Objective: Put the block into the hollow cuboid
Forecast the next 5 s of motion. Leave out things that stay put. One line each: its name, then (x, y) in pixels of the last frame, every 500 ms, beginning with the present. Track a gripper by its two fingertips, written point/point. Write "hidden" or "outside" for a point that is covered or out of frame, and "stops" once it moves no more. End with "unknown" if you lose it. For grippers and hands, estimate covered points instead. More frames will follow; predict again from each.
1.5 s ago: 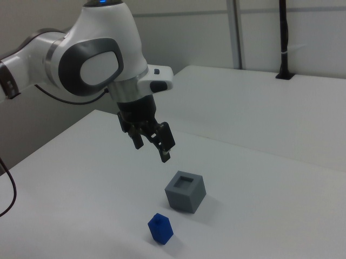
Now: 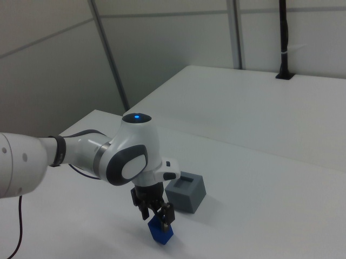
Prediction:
blue block: (161, 229) (167, 212) (174, 194) (181, 176) (181, 176) (181, 175) (182, 175) (182, 178) (182, 181) stops
gripper: (166, 230)/(148, 219) (163, 224)/(151, 218) (170, 181)/(157, 176) (187, 176)/(174, 172) (188, 172)/(175, 169) (189, 172)/(176, 170) (187, 174)/(174, 172) (185, 178)/(172, 175) (187, 181)/(175, 177) (189, 181)/(173, 176) (191, 169)/(168, 161)

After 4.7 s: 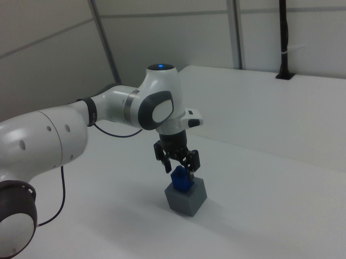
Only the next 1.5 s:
gripper: (191, 179)/(171, 172) (186, 159)/(163, 151) (171, 153)/(147, 144) (171, 158)/(147, 148)

